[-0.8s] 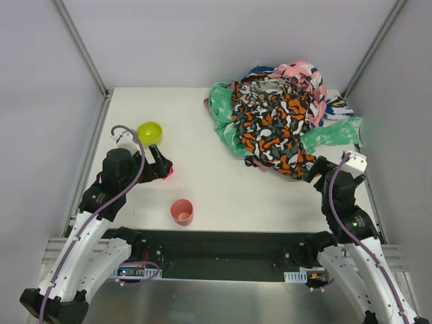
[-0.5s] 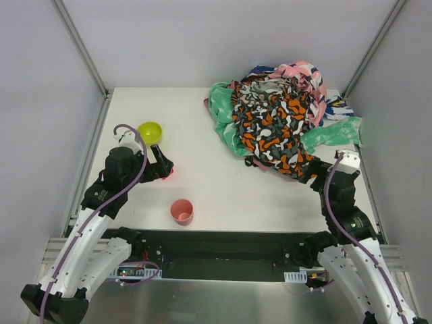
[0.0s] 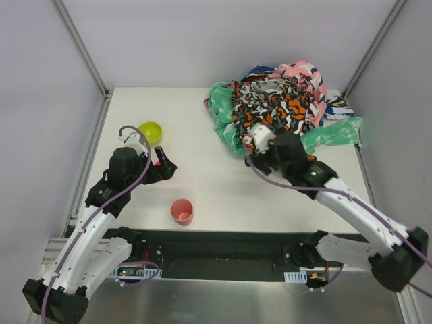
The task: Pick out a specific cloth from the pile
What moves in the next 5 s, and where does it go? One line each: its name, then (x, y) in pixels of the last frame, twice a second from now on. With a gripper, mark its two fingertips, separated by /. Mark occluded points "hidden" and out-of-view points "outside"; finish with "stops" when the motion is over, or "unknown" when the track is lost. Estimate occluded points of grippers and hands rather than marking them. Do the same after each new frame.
light blue cloth: hidden hidden hidden hidden hidden hidden (273, 131) (275, 136) (277, 141) (277, 143) (272, 144)
green tie-dye cloth: (273, 127) (273, 127) (272, 129) (271, 130) (267, 135) (262, 133) (279, 121) (286, 118) stops
orange and black camouflage cloth: (273, 126) (273, 126) (270, 130) (268, 134) (261, 140) (273, 140) (297, 136) (308, 142) (312, 151) (314, 158) (312, 161)
magenta camouflage cloth: (246, 128) (246, 128) (243, 131) (240, 134) (235, 140) (230, 134) (238, 128) (243, 127) stops
light pink and navy patterned cloth: (305, 86) (305, 86) (303, 90) (300, 93) (295, 99) (293, 99) hidden hidden hidden hidden hidden
dark blue and white patterned cloth: (304, 96) (304, 96) (301, 99) (299, 103) (293, 109) (287, 134) (269, 140) (265, 141) stops
left gripper: (158, 147)/(172, 173) (157, 148)/(172, 173) (157, 148)/(171, 173) (156, 148)/(170, 173) (155, 148)/(169, 173) (156, 148)/(169, 173) (162, 138)/(174, 165) (207, 129)/(214, 156) (252, 125)/(257, 150) (273, 128)/(276, 148) (262, 143)/(263, 149)
right gripper: (248, 161)/(267, 173) (238, 147)/(250, 162) (234, 148)/(244, 159) (231, 148)/(239, 156) (226, 150)/(232, 155) (248, 117)/(254, 122) (302, 97)/(307, 104) (316, 105)/(321, 112) (314, 112)/(321, 122) (310, 116)/(320, 128) (309, 120)/(320, 132)

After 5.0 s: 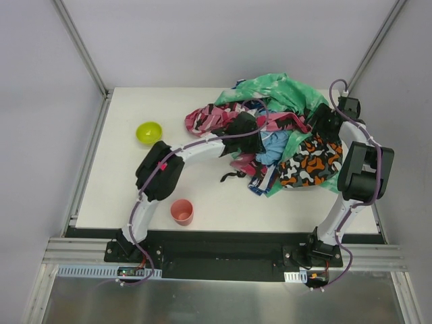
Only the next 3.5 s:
light blue cloth: (271, 144) (233, 133) (185, 110) (126, 123) (111, 162) (120, 181) stops
left gripper: (261, 143)/(263, 149) (227, 110)/(228, 115) (174, 93)/(176, 98) (131, 117)/(134, 121) (120, 157)/(123, 161) (130, 168)/(135, 175) (137, 155)/(150, 169) (135, 147)/(157, 165)
right gripper: (308, 120)/(320, 132) (309, 122)/(321, 135) (317, 123)/(331, 136) (328, 131)/(342, 142) (331, 141)/(345, 151) (327, 151)/(341, 163) (323, 160)/(336, 174) (318, 167)/(331, 180)

